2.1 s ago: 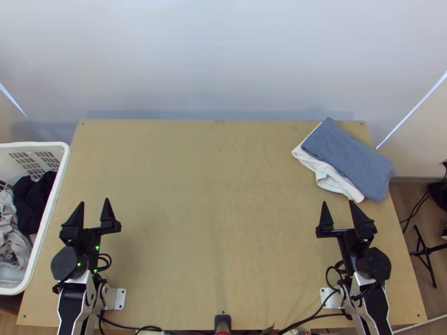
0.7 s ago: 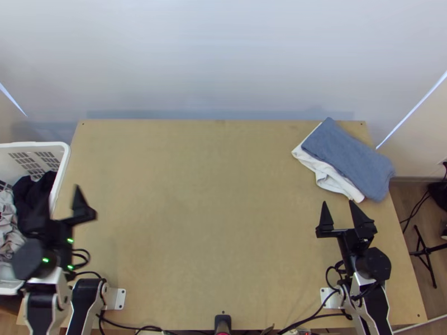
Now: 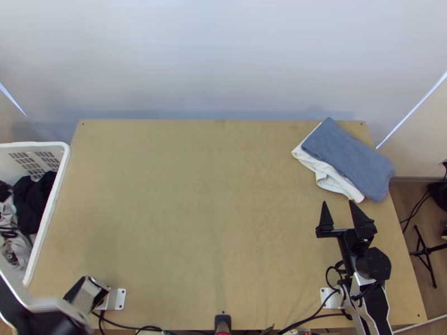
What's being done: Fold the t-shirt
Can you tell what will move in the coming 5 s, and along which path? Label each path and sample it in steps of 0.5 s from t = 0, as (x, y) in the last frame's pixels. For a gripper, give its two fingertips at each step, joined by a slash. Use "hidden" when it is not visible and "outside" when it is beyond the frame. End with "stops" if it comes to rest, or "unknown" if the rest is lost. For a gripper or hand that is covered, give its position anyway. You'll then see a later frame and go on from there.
light grey t-shirt: (7, 236) (7, 236) (6, 236) (5, 235) (3, 231) (6, 206) (27, 160) (78, 147) (150, 164) (216, 179) (185, 156)
robot's left gripper: outside outside outside/(0, 226) (8, 237)/(8, 236) outside outside outside (45, 50)/(45, 50) (180, 74)/(180, 74) (271, 98)/(271, 98) (91, 20)/(91, 20)

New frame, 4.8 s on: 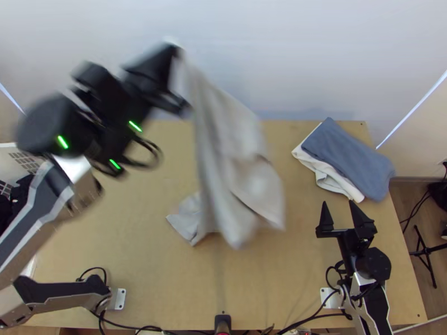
light grey t-shirt: (230, 164) (137, 151) (122, 166) (121, 171) stops
robot's left gripper: (181, 36)/(181, 36) (24, 71)/(24, 71) (23, 151)/(23, 151) (49, 184)/(49, 184) (72, 188)/(72, 188) (81, 194)/(81, 194) (72, 201)/(72, 201) stops
robot's right gripper: (322, 202)/(349, 200) (322, 202)/(349, 200) (321, 202)/(349, 200) (322, 202)/(349, 200) (322, 202)/(349, 200) (321, 202)/(348, 200) (309, 205)/(333, 201) (258, 180)/(281, 177) (193, 166)/(215, 172) (165, 171)/(185, 172) (161, 169)/(179, 167)

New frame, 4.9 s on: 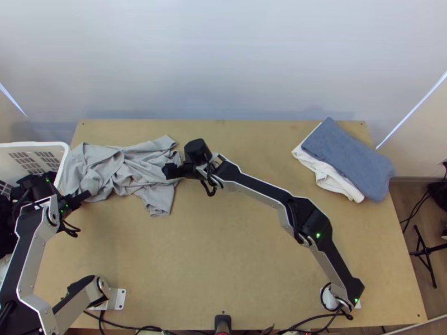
light grey t-shirt: (122, 172) (122, 172) (144, 178) (173, 188) (203, 206) (209, 207) stops
robot's left gripper: (70, 203)/(70, 203) (70, 201)/(70, 201) (69, 198)/(69, 198) (69, 190)/(69, 190) (78, 185)/(80, 184) (85, 185)/(106, 173) (134, 197)/(150, 181) (139, 201)/(153, 183) (144, 199)/(158, 182) (148, 184)/(148, 184) (134, 174)/(139, 168)
robot's right gripper: (160, 170)/(179, 168) (160, 170)/(178, 168) (185, 172)/(185, 172) (250, 196)/(250, 196) (296, 211)/(296, 212) (300, 212)/(301, 212) (297, 209)/(298, 210) (297, 207)/(297, 207) stops

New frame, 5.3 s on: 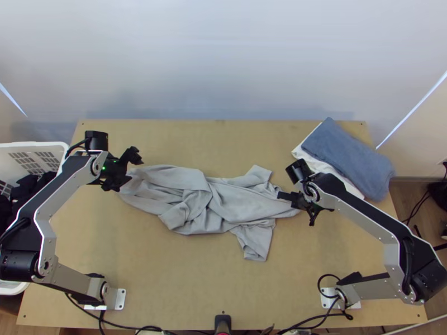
light grey t-shirt: (209, 204) (209, 204) (209, 204) (210, 203) (210, 202) (210, 202) (210, 202) (207, 197) (204, 193) (206, 196) (213, 207)
robot's left gripper: (130, 179)/(143, 163) (136, 179)/(143, 170) (138, 180)/(144, 173) (143, 179)/(148, 171) (146, 172)/(150, 164) (147, 171)/(150, 162) (147, 162)/(147, 162) (126, 126)/(126, 126) (78, 124)/(78, 124) (95, 168)/(95, 168) (116, 194)/(116, 194)
robot's right gripper: (300, 206)/(301, 206) (300, 206)/(301, 206) (300, 208)/(301, 208) (301, 208)/(302, 208) (302, 209)/(303, 209) (302, 209)/(303, 209) (303, 209)/(304, 209) (303, 203)/(304, 203) (309, 190)/(309, 190) (307, 188)/(308, 188) (297, 229)/(298, 229)

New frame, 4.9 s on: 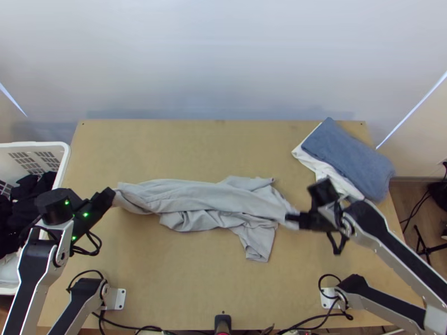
light grey t-shirt: (213, 207) (214, 208) (214, 208) (213, 208) (213, 203) (211, 183) (209, 163) (212, 117) (221, 55) (239, 163) (213, 248)
robot's left gripper: (115, 193)/(115, 193) (118, 193)/(118, 193) (116, 188)/(116, 188) (115, 184)/(115, 184) (115, 184)/(115, 184) (115, 183)/(115, 183) (94, 141)/(94, 141) (54, 69)/(54, 69) outside outside (52, 177)/(52, 177)
robot's right gripper: (299, 223)/(300, 223) (290, 213)/(298, 214) (283, 185)/(287, 188) (275, 197)/(280, 199) (271, 197)/(277, 199) (275, 199)/(276, 199) (291, 132)/(291, 132) (328, 43)/(328, 43) outside outside (358, 164)/(358, 164)

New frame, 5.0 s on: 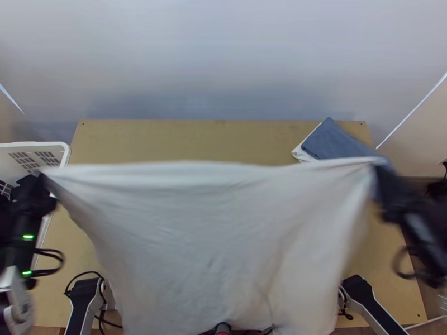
light grey t-shirt: (213, 248) (213, 245) (213, 231) (213, 216) (212, 206) stops
robot's left gripper: (45, 173)/(45, 173) (98, 178)/(98, 178) (110, 151)/(110, 151) (115, 143)/(115, 143) (119, 137)/(119, 137) (106, 127)/(122, 117) (90, 156)/(111, 146) (89, 178)/(112, 170) (80, 178)/(106, 169) stops
robot's right gripper: (368, 161)/(368, 161) (305, 173)/(306, 174) (301, 152)/(302, 152) (295, 139)/(295, 139) (290, 128)/(290, 128) (287, 108)/(305, 117) (304, 179)/(327, 193) (304, 244)/(330, 255) (300, 251)/(323, 257) (297, 245)/(318, 250) (299, 241)/(320, 246)

